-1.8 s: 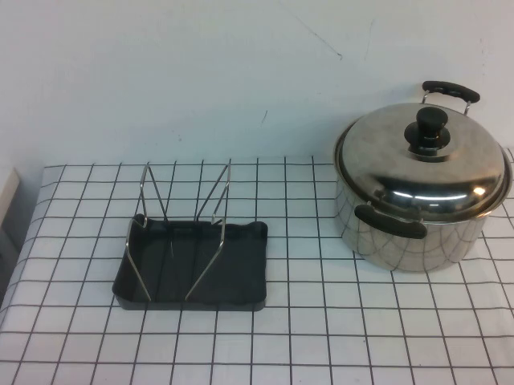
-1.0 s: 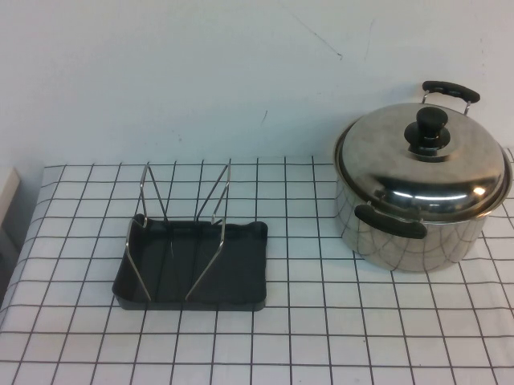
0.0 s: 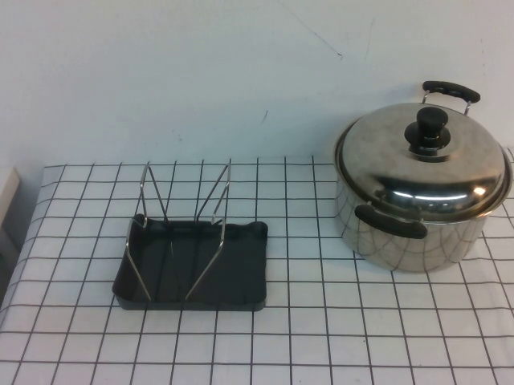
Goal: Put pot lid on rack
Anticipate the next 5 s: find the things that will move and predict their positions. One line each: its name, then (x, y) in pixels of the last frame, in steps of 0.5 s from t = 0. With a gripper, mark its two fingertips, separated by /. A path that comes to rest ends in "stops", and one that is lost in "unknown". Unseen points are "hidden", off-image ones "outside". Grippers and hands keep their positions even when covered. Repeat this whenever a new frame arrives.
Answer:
steel pot lid with black knob: (423, 161) (423, 161) (423, 161) (423, 161) (423, 161) (423, 154) (418, 111) (390, 56) (300, 125) (218, 193) (178, 215)
robot's left gripper: outside outside outside outside outside outside outside outside (63, 203)/(39, 186) (140, 219)/(91, 185) (132, 206)/(127, 202)
robot's right gripper: outside outside (496, 118)/(496, 118) (400, 112)/(443, 93) (407, 120)/(461, 107) (412, 125)/(439, 119) (436, 62)/(466, 56) (371, 7)/outside (238, 111)/(261, 73) (214, 131)/(234, 96) (192, 169)/(216, 128)

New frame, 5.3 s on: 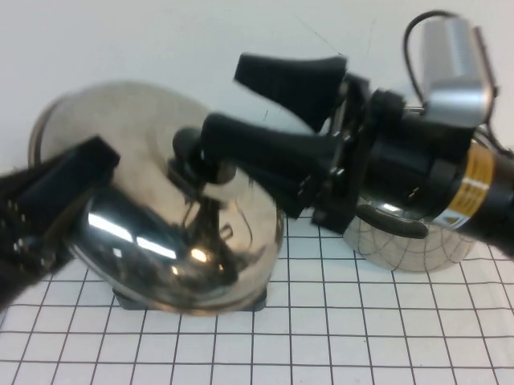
steel pot lid with black knob: (158, 197) (149, 100) (161, 120) (170, 141) (174, 166) (178, 190) (178, 204) (178, 208) stops
robot's left gripper: (119, 155)/(114, 151) (176, 33)/(179, 29) (214, 75)/(217, 72) (219, 99)/(222, 96) (215, 154)/(218, 152) (230, 166)/(233, 165) (231, 171)/(234, 170) (225, 178)/(239, 174) (202, 164)/(231, 157) (118, 97)/(120, 96) outside
robot's right gripper: (206, 121)/(238, 66) (430, 42)/(433, 36) outside outside outside outside outside outside outside outside outside

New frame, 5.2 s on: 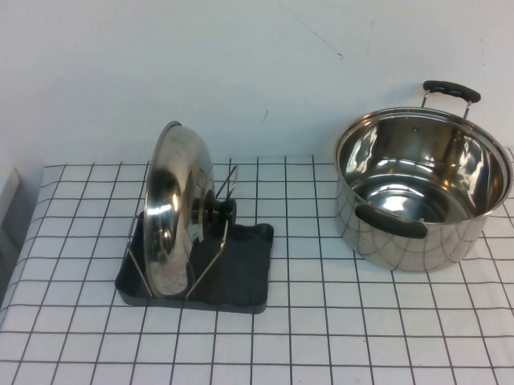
robot's left gripper: outside outside (59, 162)/(59, 162) (82, 199)/(82, 199) (85, 231)/(86, 231) (104, 325)/(104, 326) outside outside outside outside outside

